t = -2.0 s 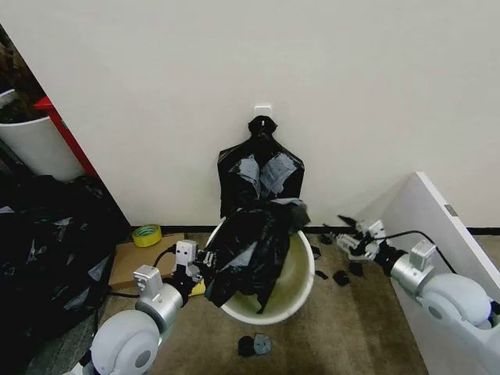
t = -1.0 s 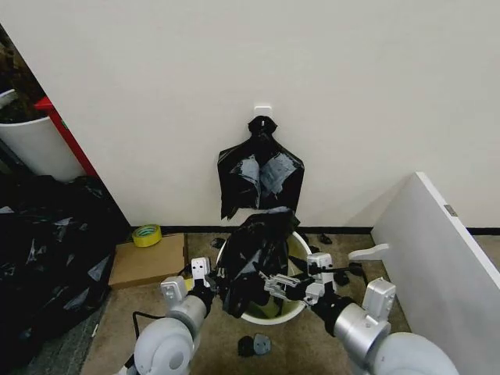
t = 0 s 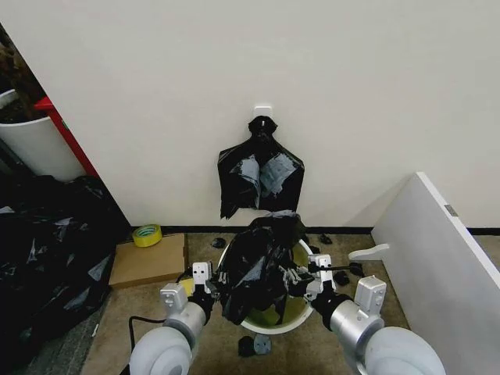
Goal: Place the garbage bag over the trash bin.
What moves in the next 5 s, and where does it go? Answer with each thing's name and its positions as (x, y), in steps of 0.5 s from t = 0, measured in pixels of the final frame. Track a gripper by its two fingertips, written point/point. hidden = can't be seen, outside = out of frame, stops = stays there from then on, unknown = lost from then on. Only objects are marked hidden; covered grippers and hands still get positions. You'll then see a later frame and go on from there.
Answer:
black garbage bag: (259, 266) (259, 256) (262, 244) (261, 241) (258, 241) (257, 241) (260, 241) (262, 242) stops
green trash bin with white rim: (266, 282) (263, 271) (259, 261) (256, 258) (254, 255) (253, 255) (256, 256) (257, 258) (257, 257) (257, 253) (256, 248)
robot's left gripper: (229, 264)/(229, 264) (225, 261)/(225, 261) (222, 256)/(223, 256) (215, 253)/(215, 253) (213, 252)/(213, 252) (215, 254)/(216, 254) (218, 255)/(218, 254) (218, 255)/(219, 255) (219, 255)/(219, 255) (219, 248)/(219, 248) (217, 242)/(217, 242)
robot's right gripper: (280, 259)/(275, 259) (285, 254)/(284, 254) (309, 243)/(308, 243) (324, 251)/(324, 251) (321, 242)/(319, 242) (315, 221)/(301, 219) (318, 226)/(295, 222) (311, 225)/(301, 223) (309, 224)/(309, 224) (328, 237)/(328, 237) (320, 263)/(320, 263)

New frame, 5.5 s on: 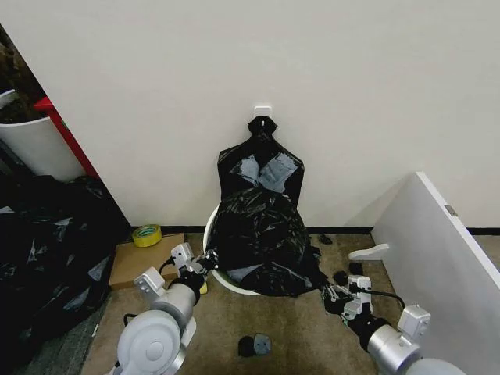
black garbage bag: (264, 245) (264, 248) (265, 257) (269, 264) (273, 270) (276, 270) (279, 268) (284, 263) (283, 259) (277, 259) (271, 255)
green trash bin with white rim: (255, 243) (256, 247) (259, 255) (264, 263) (268, 269) (270, 267) (274, 264) (280, 261) (280, 258) (274, 257) (268, 255)
robot's left gripper: (217, 244)/(217, 244) (218, 250)/(219, 250) (219, 253)/(219, 253) (224, 255)/(224, 255) (231, 259)/(232, 259) (230, 256)/(230, 256) (234, 257)/(234, 257) (244, 256)/(244, 256) (242, 253)/(242, 253) (236, 254)/(236, 253) (231, 251)/(232, 251)
robot's right gripper: (313, 273)/(312, 273) (341, 269)/(327, 267) (349, 251)/(315, 260) (302, 277)/(275, 299) (287, 291)/(270, 305) (280, 304)/(278, 307) (270, 310)/(270, 310) (256, 320)/(256, 320) (261, 311)/(261, 311) (258, 317)/(258, 317) (259, 318)/(248, 332)

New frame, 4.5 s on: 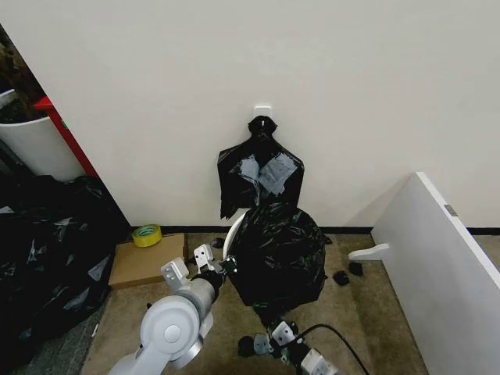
black garbage bag: (277, 259) (271, 255) (263, 254) (261, 262) (279, 275) (280, 274) (279, 273) (278, 269) (277, 269) (279, 268) (281, 270)
green trash bin with white rim: (274, 257) (268, 255) (260, 256) (258, 264) (277, 274) (279, 273) (278, 272) (276, 270) (275, 269) (277, 270) (279, 272)
robot's left gripper: (236, 254)/(236, 253) (231, 251)/(232, 251) (222, 249)/(222, 249) (222, 255)/(222, 255) (245, 257)/(245, 257) (241, 255)/(242, 255) (237, 253)/(238, 253) (237, 252)/(237, 252) stops
robot's right gripper: (258, 317)/(258, 317) (259, 318)/(248, 332) (289, 316)/(264, 346) (307, 283)/(277, 303) (302, 289)/(291, 291) (274, 278)/(274, 278) (269, 271)/(269, 271) (248, 257)/(248, 257) (257, 263)/(256, 263) (262, 262)/(262, 262) (261, 260)/(261, 260)

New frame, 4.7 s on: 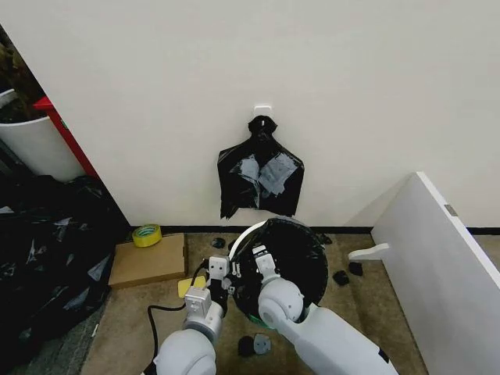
black garbage bag: (280, 268) (282, 271) (284, 273) (287, 275) (284, 272) (276, 266) (268, 268) (260, 275) (257, 281) (256, 282) (252, 283)
green trash bin with white rim: (278, 271) (280, 273) (283, 275) (286, 277) (282, 274) (274, 268) (266, 270) (258, 277) (256, 282) (255, 283) (252, 284)
robot's left gripper: (237, 250)/(237, 250) (239, 250)/(240, 250) (241, 250)/(241, 250) (242, 252)/(243, 252) (242, 252)/(242, 252) (236, 247)/(236, 247) (228, 255)/(228, 255) (226, 271)/(226, 271) (222, 274)/(224, 273) (219, 276)/(236, 271) (188, 256)/(219, 256)
robot's right gripper: (259, 257)/(259, 257) (267, 264)/(267, 265) (269, 257)/(269, 258) (267, 253)/(267, 253) (258, 256)/(257, 256) (266, 257)/(253, 264) (290, 269)/(258, 284) (305, 254)/(271, 263) (307, 254)/(272, 262) (306, 255)/(272, 263) (360, 236)/(325, 234)

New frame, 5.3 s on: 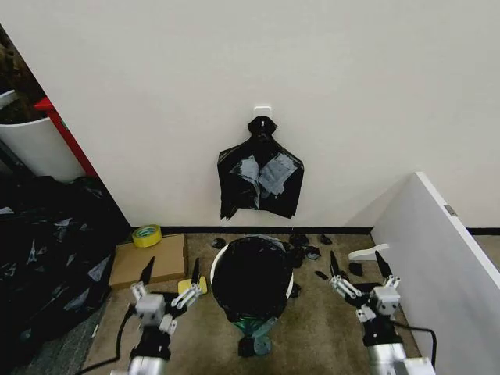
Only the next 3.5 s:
robot's left gripper: (155, 260)/(195, 262) (149, 273)/(193, 274) stops

